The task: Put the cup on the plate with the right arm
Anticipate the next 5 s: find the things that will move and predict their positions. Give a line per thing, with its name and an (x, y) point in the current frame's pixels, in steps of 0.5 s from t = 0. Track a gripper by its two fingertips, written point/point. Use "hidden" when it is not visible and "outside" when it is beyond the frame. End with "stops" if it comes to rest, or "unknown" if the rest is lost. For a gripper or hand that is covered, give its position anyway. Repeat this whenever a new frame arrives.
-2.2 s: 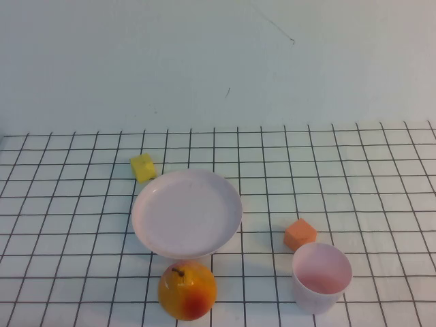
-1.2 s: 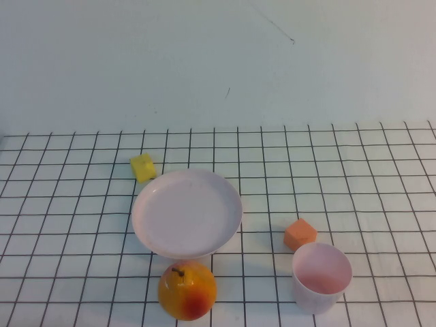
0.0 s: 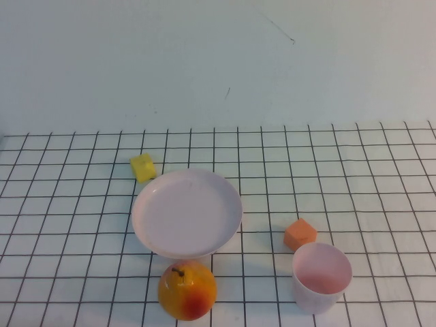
pink cup: (322, 278) (322, 278) (322, 278) (322, 278) (306, 258) (257, 225) (201, 190) (190, 189) (186, 194) stops
robot's right gripper: outside outside (351, 244)/(351, 243) (331, 249)/(341, 225) (320, 249)/(321, 248) (219, 190)/(219, 188) (196, 168)/(197, 167) (198, 175)/(199, 174) (195, 184)/(198, 179) (188, 189)/(198, 174) (178, 130)/(188, 114)

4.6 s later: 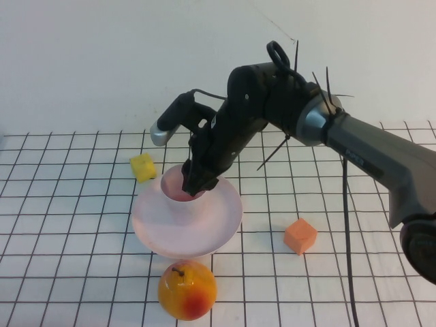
robot's right gripper: (188, 189)/(199, 174) (177, 102)/(185, 88) outside outside outside outside outside outside outside outside outside

